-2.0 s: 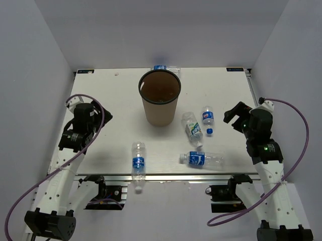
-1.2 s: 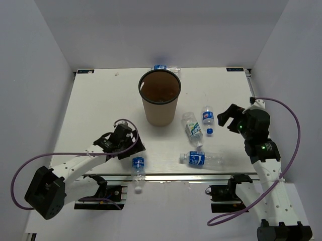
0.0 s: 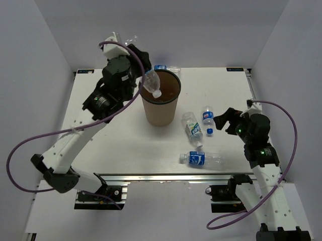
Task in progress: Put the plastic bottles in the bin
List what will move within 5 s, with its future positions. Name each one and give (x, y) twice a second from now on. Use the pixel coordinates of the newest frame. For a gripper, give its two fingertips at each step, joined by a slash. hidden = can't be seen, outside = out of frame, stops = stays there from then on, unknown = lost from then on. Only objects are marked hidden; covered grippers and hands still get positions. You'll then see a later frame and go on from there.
clear bottle with blue label: (142, 65) (165, 94) (163, 101) stops
clear bottle with green and white label: (192, 129) (192, 129) (192, 129) (194, 121) (197, 74) (153, 66) (149, 84) (154, 92) stops
small bottle with blue cap: (208, 120) (208, 120) (208, 120) hidden (208, 120) (208, 120) (208, 120) (208, 120) (208, 120) (208, 120) (207, 97)
robot's left gripper: (135, 59)/(147, 53) (148, 63)/(167, 59) (106, 68)/(124, 57) (99, 112)/(115, 101) (98, 115)/(113, 104) (105, 118)/(120, 108) (106, 118)/(121, 109) (106, 119)/(121, 110) (108, 121)/(123, 112) stops
robot's right gripper: (215, 118)/(229, 121) (202, 124)/(215, 124) (188, 129)/(202, 125) (188, 125)/(197, 122) (193, 66)/(204, 62) (148, 70)/(154, 63) (143, 79)/(151, 67) (160, 67)/(173, 57) (209, 98)/(224, 102) (204, 112)/(216, 116) (204, 101)/(214, 103)

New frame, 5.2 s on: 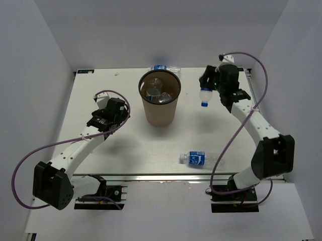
small bottle with blue cap: (207, 88) (174, 63) (166, 82) (168, 93) stops
wide clear bottle with blue label: (202, 159) (202, 159) (202, 159) (202, 159) (202, 159) (202, 159) (202, 159) (203, 158) (203, 147) (197, 90) (169, 63)
robot's right gripper: (200, 79)/(210, 80) (164, 56)/(175, 50) (155, 70)/(168, 59) (180, 84)/(196, 78) (199, 128)/(213, 135) (204, 146)/(216, 158) (210, 150)/(221, 164) (211, 150)/(221, 164) (212, 147)/(216, 151) (208, 74)/(215, 77) (158, 47)/(166, 42)

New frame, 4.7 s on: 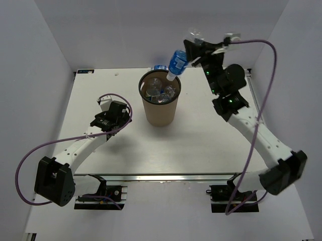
wide clear bottle with blue label: (184, 55) (158, 71) (158, 78) (160, 77) (160, 55) (155, 77) (154, 91) stops
robot's left gripper: (110, 126)/(125, 118) (109, 125)/(125, 118) (110, 125)/(125, 118) (110, 125)/(125, 118) (110, 125)/(125, 117) (110, 125)/(125, 117) (110, 125)/(125, 117) (110, 125)/(125, 118) (111, 120)/(126, 112) (107, 115)/(121, 106) (110, 117)/(124, 109)
robot's right gripper: (185, 40)/(194, 39) (151, 63)/(158, 57) (153, 72)/(160, 66) (155, 70)/(163, 65) (155, 48)/(164, 42) (149, 70)/(156, 65) (146, 90)/(158, 81) (143, 74)/(156, 63) (182, 39)/(197, 36) (183, 60)/(194, 62) (176, 65)/(186, 68)

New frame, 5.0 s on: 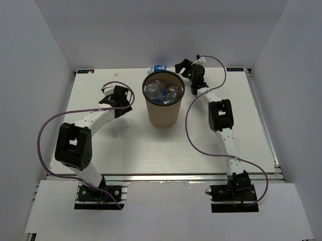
wide clear bottle with blue label: (165, 71) (155, 71) (155, 75) (155, 76) (155, 76) (155, 74) (154, 72) (156, 71) (145, 64) (118, 39) (131, 56)
robot's left gripper: (110, 117)/(124, 110) (110, 117)/(124, 110) (109, 106)/(122, 98) (133, 70)/(146, 70) (139, 72)/(149, 75) (139, 74)/(149, 77) (142, 77)/(149, 78) (144, 78)/(150, 79) (135, 70)/(142, 70) (104, 42)/(113, 39) (108, 56)/(117, 55)
robot's right gripper: (176, 65)/(185, 68) (165, 71)/(172, 72) (178, 68)/(180, 68) (177, 69)/(180, 69) (177, 76)/(180, 77) (177, 77)/(179, 78) (177, 79)/(178, 78) (178, 78)/(179, 77) (193, 68)/(198, 70) (199, 73)/(206, 75) (195, 89)/(203, 88)

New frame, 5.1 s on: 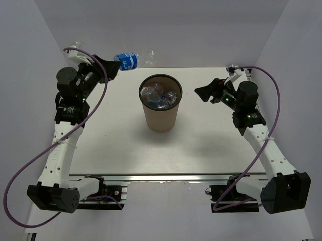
clear bottle with blue label: (163, 107) (163, 107) (163, 107) (163, 107) (163, 107) (163, 107) (162, 107) (159, 101) (157, 99) stops
clear bottle with green and white label: (155, 96) (155, 96) (155, 96) (155, 96) (155, 96) (155, 96) (155, 96) (152, 92) stops
wide clear bottle with blue label: (134, 60) (160, 82) (173, 88) (172, 90) (170, 92) (171, 84) (173, 73) (167, 78) (165, 82) stops
tan bin with black rim: (160, 102) (160, 102) (160, 102) (160, 102) (160, 102) (160, 102) (160, 102) (158, 97) stops
robot's left gripper: (113, 63)/(121, 62) (137, 81)/(140, 82) (149, 87)/(151, 89) (152, 96)/(154, 96) (150, 99)/(153, 100) (124, 90)/(137, 84) (102, 104)/(117, 94) (102, 109)/(117, 99) stops
robot's right gripper: (195, 89)/(204, 88) (177, 98)/(182, 92) (173, 97)/(174, 89) (176, 92)/(178, 87) (179, 84)/(180, 82) (177, 71)/(183, 67) (172, 65)/(183, 62) (154, 73)/(167, 68) (159, 83)/(172, 78) (158, 83)/(174, 77) (169, 70)/(188, 65)

